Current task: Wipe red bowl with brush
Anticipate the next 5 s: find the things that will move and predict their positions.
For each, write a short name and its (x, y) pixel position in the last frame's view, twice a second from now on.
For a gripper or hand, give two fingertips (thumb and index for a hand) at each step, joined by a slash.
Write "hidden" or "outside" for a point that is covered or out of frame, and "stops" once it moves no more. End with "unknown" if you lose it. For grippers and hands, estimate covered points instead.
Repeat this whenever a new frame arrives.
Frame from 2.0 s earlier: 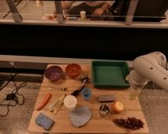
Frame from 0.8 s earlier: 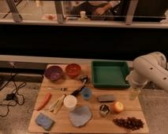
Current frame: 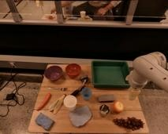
human hand on the left: (54, 13)/(51, 13) (52, 12)/(50, 13) (51, 12)/(48, 13) (49, 12)/(46, 13) (48, 14)/(45, 15) (48, 14)/(44, 15) (48, 14)/(45, 14) (47, 14)/(43, 14) (48, 14)/(45, 15) (51, 16)/(47, 16) outside
robot's right gripper: (131, 98)/(126, 79) (131, 98)/(126, 79) (131, 97)/(126, 78) (131, 97)/(126, 78) (131, 97)/(126, 78) (131, 98)/(126, 78) (131, 97)/(126, 78) (131, 97)/(126, 78) (129, 98)/(124, 79) (120, 99)/(113, 80) (111, 98)/(102, 79)

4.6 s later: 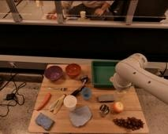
human hand on the left: (51, 16)/(48, 17) outside outside outside outside outside outside outside (99, 10)/(96, 11) (95, 16)/(92, 17) (91, 20)/(88, 21)
human hand on the right: (95, 12)/(95, 15) (96, 11)/(96, 14) (97, 11)/(97, 14) (101, 8)/(101, 11) (106, 5)/(106, 8) outside outside outside outside outside outside
robot's right gripper: (117, 99)/(110, 79) (108, 99)/(99, 80) (100, 102)/(90, 83) (92, 102)/(83, 83) (86, 101)/(78, 83) (80, 104)/(71, 87) (75, 104)/(64, 86) (70, 100)/(59, 84) (71, 100)/(59, 84) (70, 97)/(59, 81) (71, 92)/(60, 77)

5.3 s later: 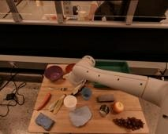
human hand on the left: (91, 20)/(88, 21) (88, 19)/(84, 20) (87, 19)/(83, 20) (86, 19)/(83, 20) (102, 13)/(99, 15) (104, 12)/(99, 15) (104, 12)/(100, 15) (103, 11)/(99, 14) (104, 12)/(100, 15) (105, 12)/(100, 15) outside
robot's right gripper: (73, 92)/(63, 77) (74, 92)/(64, 77) (74, 93)/(64, 78) (74, 94)/(64, 80) (73, 94)/(63, 81) (75, 96)/(65, 83) (76, 97)/(66, 84) (75, 96)/(65, 84) (77, 95)/(69, 86) (77, 93)/(73, 88) (77, 94)/(73, 89)

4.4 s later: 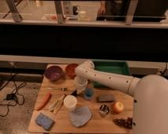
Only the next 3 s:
black-handled dish brush: (80, 86) (79, 86) (79, 86) (76, 87) (73, 88) (69, 89) (68, 87)
human hand on the right: outside outside (117, 5)/(117, 8) (116, 4)/(117, 8) (112, 3)/(114, 5) (116, 2)/(118, 3) outside
robot's right gripper: (78, 94)/(73, 88) (77, 94)/(73, 89) (76, 94)/(72, 89) (73, 92)/(71, 91) (70, 92)/(70, 91) (66, 91)/(65, 90) (65, 89)/(64, 89)

